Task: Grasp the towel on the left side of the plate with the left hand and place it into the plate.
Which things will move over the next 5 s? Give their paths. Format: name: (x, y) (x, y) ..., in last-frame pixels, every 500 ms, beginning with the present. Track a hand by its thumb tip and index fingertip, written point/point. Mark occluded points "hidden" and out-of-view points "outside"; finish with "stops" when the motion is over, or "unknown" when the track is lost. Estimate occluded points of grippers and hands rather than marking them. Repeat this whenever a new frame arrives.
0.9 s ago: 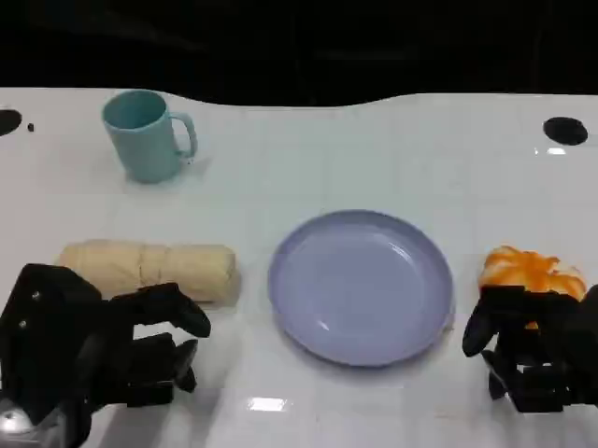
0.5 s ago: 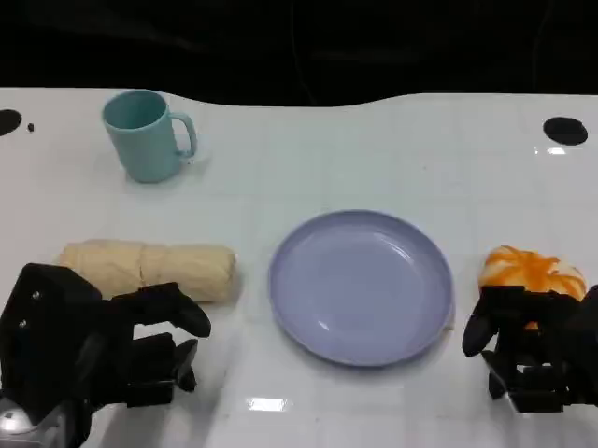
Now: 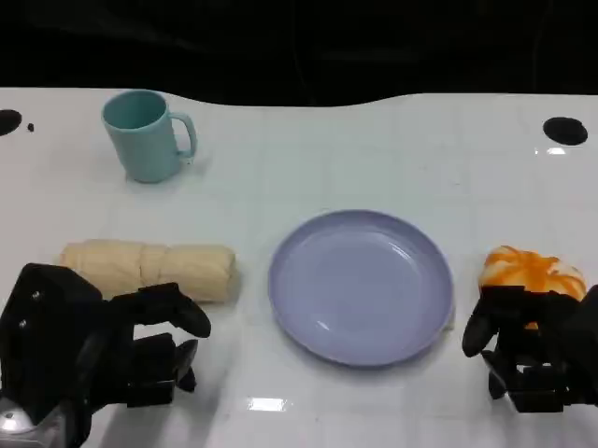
rolled beige towel: (146, 272) (146, 272) (146, 272) (146, 272) (146, 272) (145, 270) (145, 268) (142, 267) (155, 274) (157, 250) (245, 222)
left robot hand: (194, 342)/(206, 333) (192, 345)/(200, 307) (190, 349)/(194, 282) (188, 353)/(188, 256) (176, 328)/(179, 226) (170, 311)/(175, 219) (168, 298)/(173, 227) (166, 292)/(171, 235) (175, 295)/(178, 238) (174, 273)/(177, 211) (252, 256)/(272, 185)
right robot hand: (484, 352)/(468, 353) (483, 352)/(467, 354) (482, 353)/(466, 355) (480, 354)/(465, 356) (478, 356)/(463, 358) (475, 359)/(460, 360) stops

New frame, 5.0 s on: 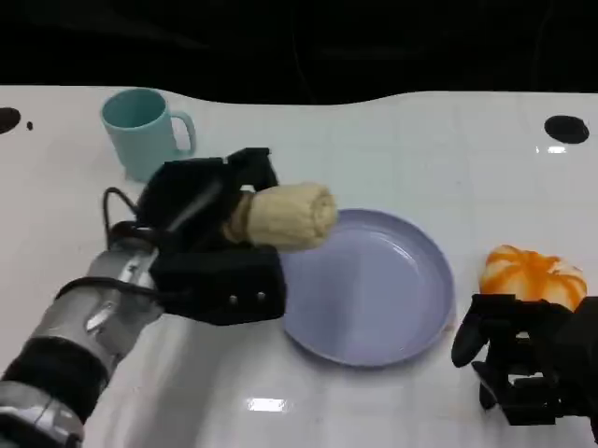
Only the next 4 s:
rolled beige towel: (245, 222) (310, 239) (340, 266) (343, 280) stops
left robot hand: (252, 256)/(272, 185) (318, 271)/(339, 202) (351, 284)/(377, 197) (338, 283)/(371, 181) (312, 275)/(333, 185) (253, 283)/(284, 246) (207, 310)/(243, 310) (207, 334)/(228, 332) (206, 348)/(219, 344)

